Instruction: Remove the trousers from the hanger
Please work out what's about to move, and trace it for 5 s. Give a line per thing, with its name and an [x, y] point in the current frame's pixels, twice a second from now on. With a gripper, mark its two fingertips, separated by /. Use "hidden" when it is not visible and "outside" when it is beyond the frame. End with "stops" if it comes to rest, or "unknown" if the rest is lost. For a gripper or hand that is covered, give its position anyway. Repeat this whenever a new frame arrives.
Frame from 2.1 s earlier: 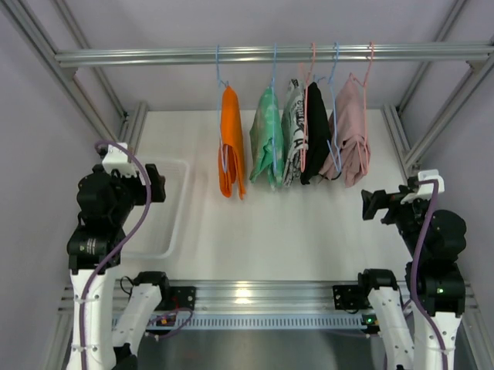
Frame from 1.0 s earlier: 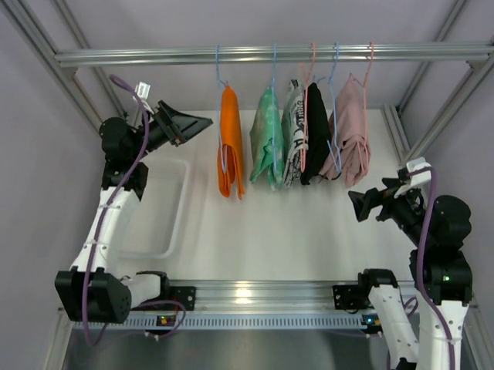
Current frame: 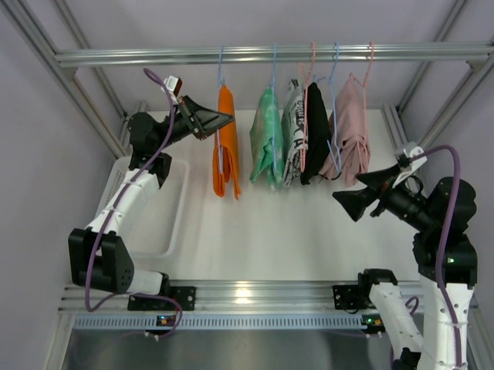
orange trousers: [225, 143] [224, 148] [221, 152] [231, 157] [217, 151] [213, 153] [228, 160] [236, 163] [235, 158] [240, 153] [240, 151]
light blue wire hanger: [221, 113] [220, 120] [218, 138] [219, 148] [208, 147] [206, 147] [212, 147] [216, 146] [218, 137] [220, 128] [221, 123]
robot's left gripper: [233, 116]/[233, 116] [228, 115]/[228, 115] [229, 149]/[229, 149] [226, 159]/[226, 159] [218, 157]/[218, 157] [216, 158]/[216, 158] [213, 157]/[213, 157] [165, 139]/[190, 151] [164, 177]/[191, 184] [199, 186]/[217, 202] [208, 170]/[225, 184]
robot's right gripper: [334, 191]/[357, 175] [332, 178]/[350, 162] [323, 153]/[332, 141] [267, 137]/[270, 124] [214, 142]/[219, 137] [194, 135]/[198, 133] [189, 134]/[190, 134] [189, 137]/[190, 137] [192, 123]/[192, 123] [195, 115]/[196, 115] [197, 109]/[197, 109]

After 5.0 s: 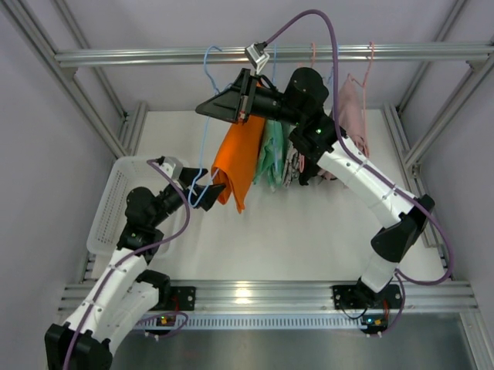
orange trousers: [240, 151] [239, 152] [237, 160] [228, 164] [207, 147] [130, 139] [66, 196] [82, 189] [126, 203] [147, 207] [155, 211]
light blue wire hanger: [221, 123] [224, 125] [233, 143] [240, 149] [245, 155] [256, 158] [257, 160] [257, 160] [256, 160] [256, 157] [249, 154]
robot's left gripper: [208, 170]/[225, 184] [214, 167]/[219, 170] [208, 150]/[208, 150] [190, 125]/[190, 125] [151, 85]/[152, 85] [51, 57]/[51, 57] [30, 130]/[30, 130] [38, 148]/[38, 148] [103, 158]/[103, 158] [134, 173]/[146, 171] [132, 155]/[164, 159]
robot's right gripper: [197, 109]/[197, 109] [199, 107]/[199, 107] [213, 130]/[213, 130] [224, 140]/[225, 140] [229, 149]/[229, 148] [231, 159]/[231, 158] [231, 160]/[231, 160] [231, 160]/[231, 159] [230, 159]/[230, 159] [230, 157]/[230, 157] [225, 154]/[225, 154]

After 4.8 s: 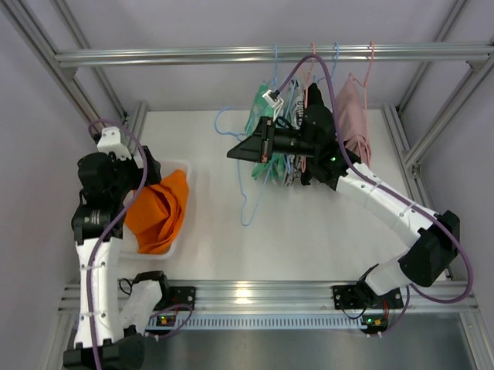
light blue wire hanger: [254, 154] [238, 153] [222, 149] [216, 146] [215, 145] [214, 144] [209, 141] [206, 141] [184, 116] [198, 106] [213, 99]
robot's left gripper: [129, 169]/[158, 165] [164, 161]/[186, 173] [182, 173]/[195, 185] [182, 169]/[196, 183] [185, 163]/[195, 170] [215, 168]/[217, 169] [206, 165]/[206, 165] [204, 164]/[204, 164] [181, 138]/[181, 138] [204, 123]/[204, 123] [215, 115]/[215, 115]
robot's right gripper: [228, 153]/[228, 153] [209, 154]/[209, 153] [191, 146]/[191, 146] [186, 145]/[186, 145] [185, 143]/[185, 143] [185, 142]/[185, 142] [202, 127]/[209, 128] [231, 104]/[237, 99] [268, 99]/[279, 81] [282, 93]/[298, 83] [285, 95]/[300, 86]

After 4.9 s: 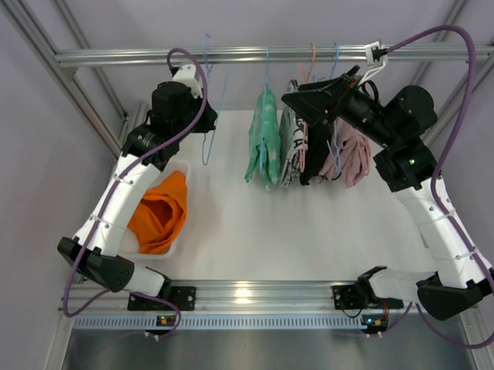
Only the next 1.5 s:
robot's left gripper: [215, 115]/[215, 115] [216, 128]/[219, 128] [183, 122]/[213, 127] [120, 166]/[155, 166]
robot's right gripper: [284, 95]/[300, 86] [289, 101]/[305, 92] [303, 117]/[324, 105] [356, 146]/[390, 135]

